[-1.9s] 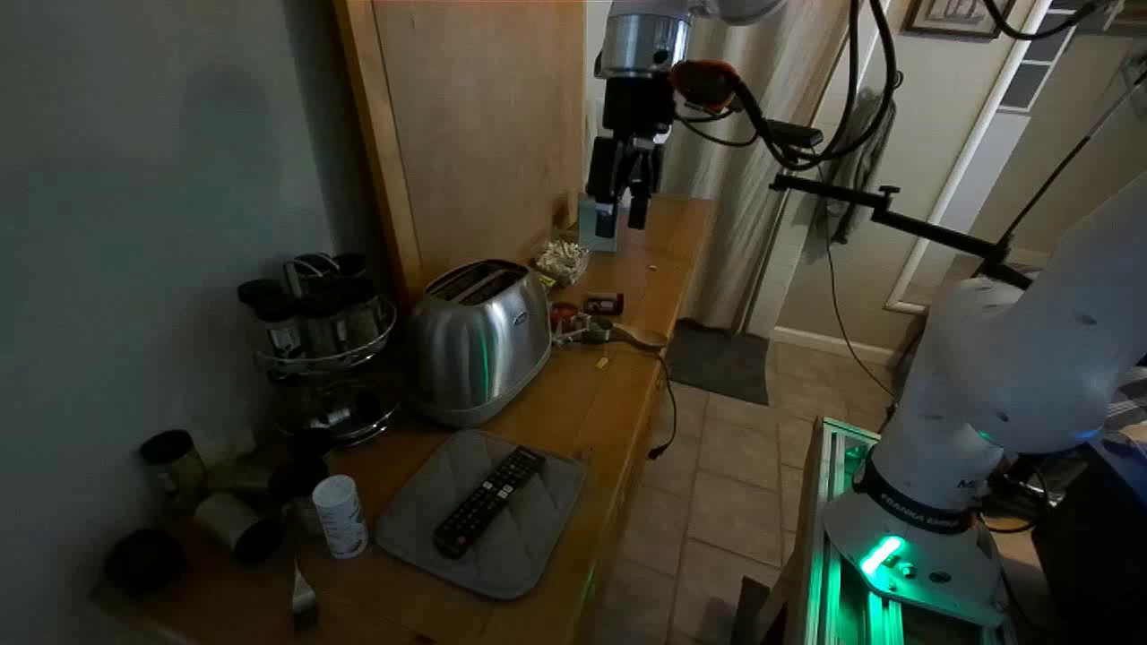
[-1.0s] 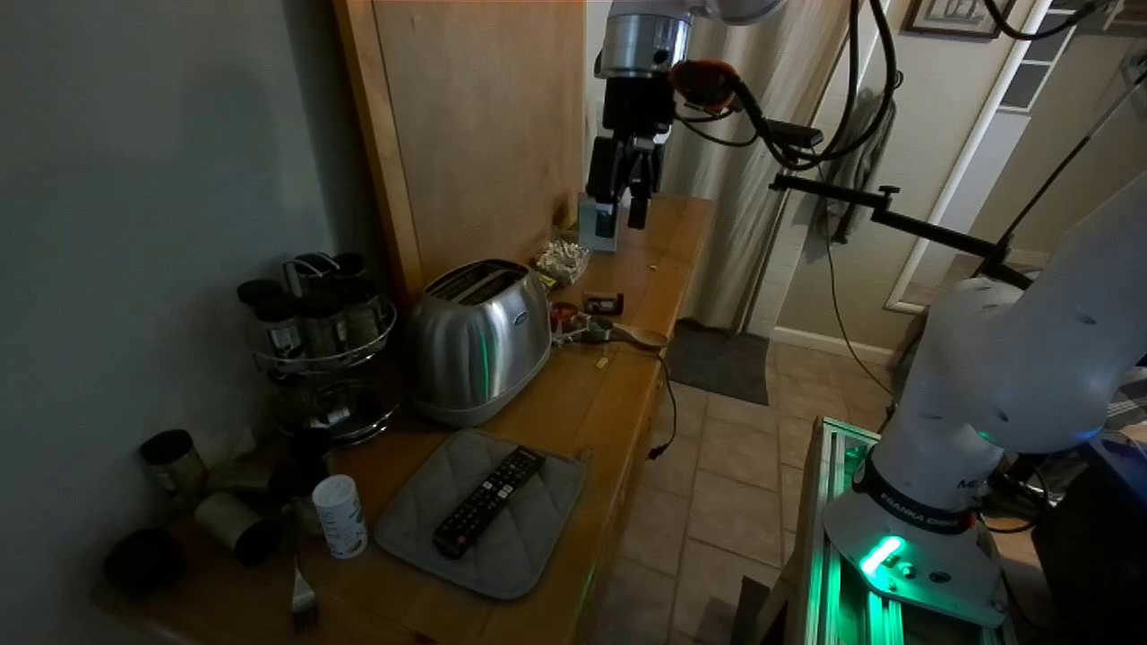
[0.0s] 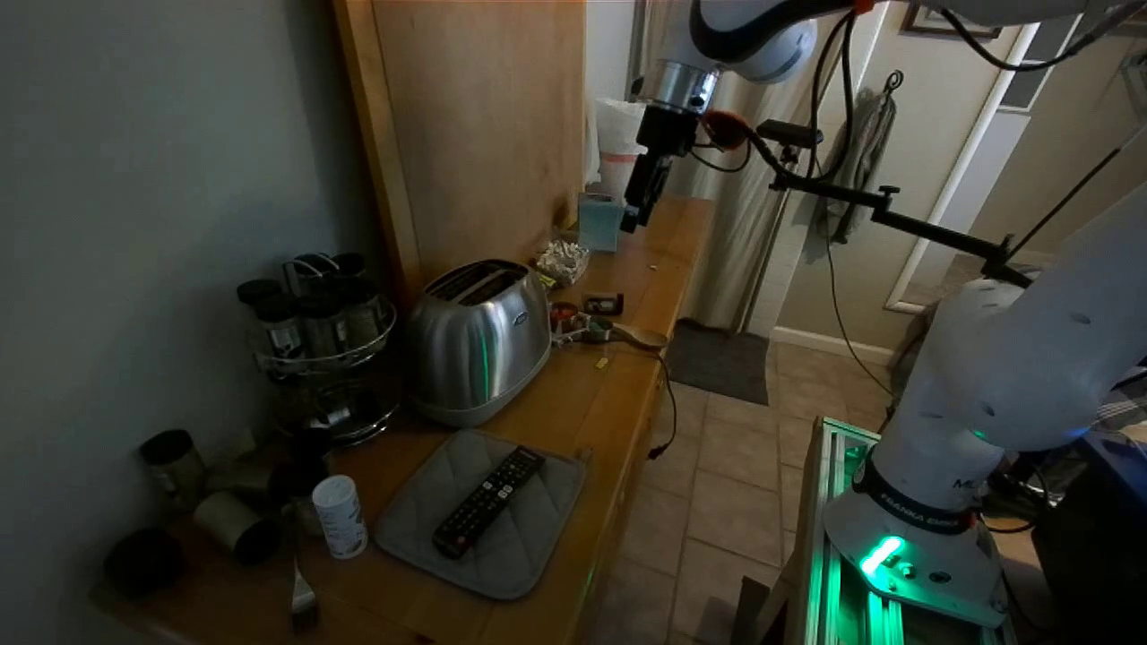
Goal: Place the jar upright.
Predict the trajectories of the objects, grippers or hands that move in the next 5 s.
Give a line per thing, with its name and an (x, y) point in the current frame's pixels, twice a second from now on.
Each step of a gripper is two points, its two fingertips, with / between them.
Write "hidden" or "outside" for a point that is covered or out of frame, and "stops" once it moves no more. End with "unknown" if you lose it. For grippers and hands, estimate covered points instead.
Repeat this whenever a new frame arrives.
gripper: (641, 224)/(628, 231) (648, 242)/(635, 249) (647, 246)/(635, 254) (644, 245)/(633, 254) (623, 245)/(612, 257) (616, 261)/(607, 273) (614, 265)/(606, 279) (612, 270)/(605, 285) (614, 273)/(607, 288) (616, 274)/(611, 293) (617, 282)/(615, 304)

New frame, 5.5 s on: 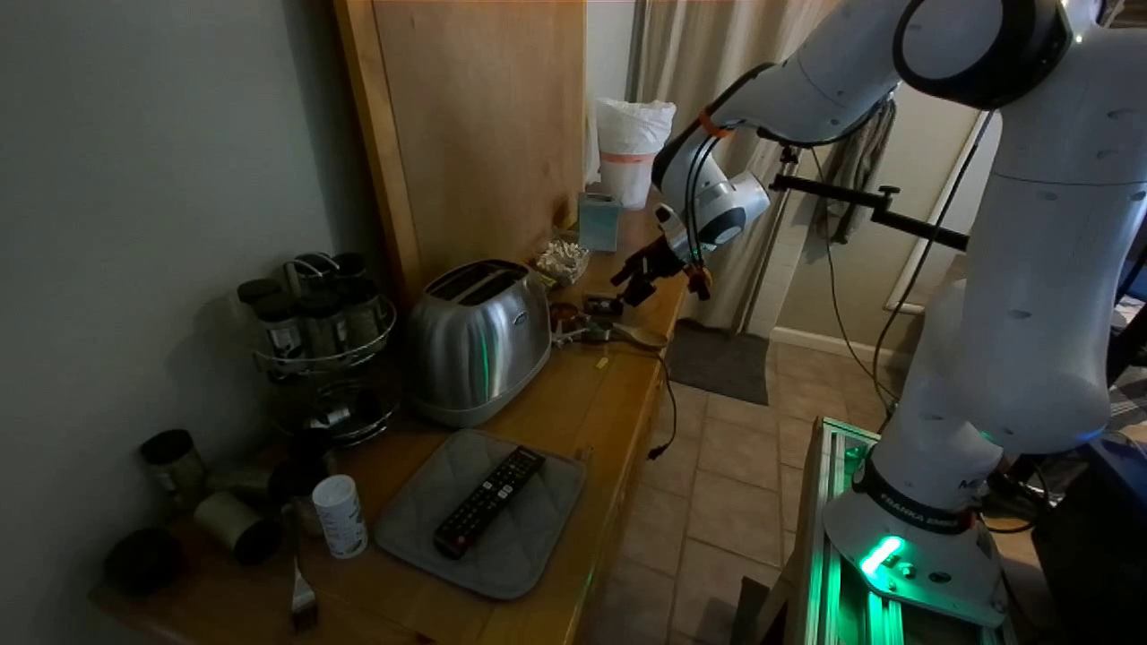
small spice jar with black lid: (604, 305) (604, 305) (602, 305) (619, 296) (635, 288) (649, 281) (649, 281) (659, 270) (654, 246) (648, 229) (643, 237)
gripper: (614, 285)/(614, 308) (617, 290)/(615, 310) (611, 302)/(610, 314) (624, 291)/(622, 303) (647, 282)/(647, 297) (659, 273)/(660, 289) (658, 273)/(660, 289) (668, 261)/(671, 277) (667, 231)/(675, 248) (649, 209)/(662, 225) (647, 218)/(660, 233)

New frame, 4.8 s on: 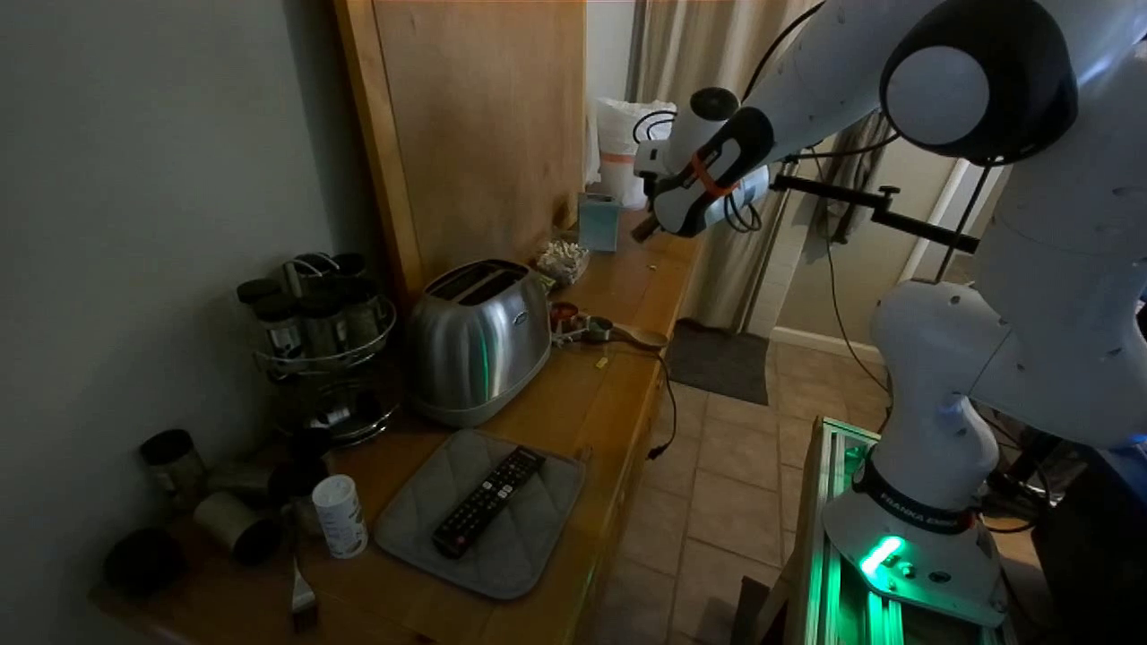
small spice jar with black lid: (647, 228) (637, 251) (632, 261) (628, 270) (624, 279) stops
gripper: (651, 210)/(664, 226) (634, 235)/(651, 247) (627, 245)/(646, 254) (620, 259)/(640, 266) (616, 266)/(636, 272) (614, 273)/(636, 278) (604, 267)/(642, 277) (606, 254)/(644, 266) (621, 242)/(662, 248) (639, 236)/(681, 242) (650, 219)/(691, 232)

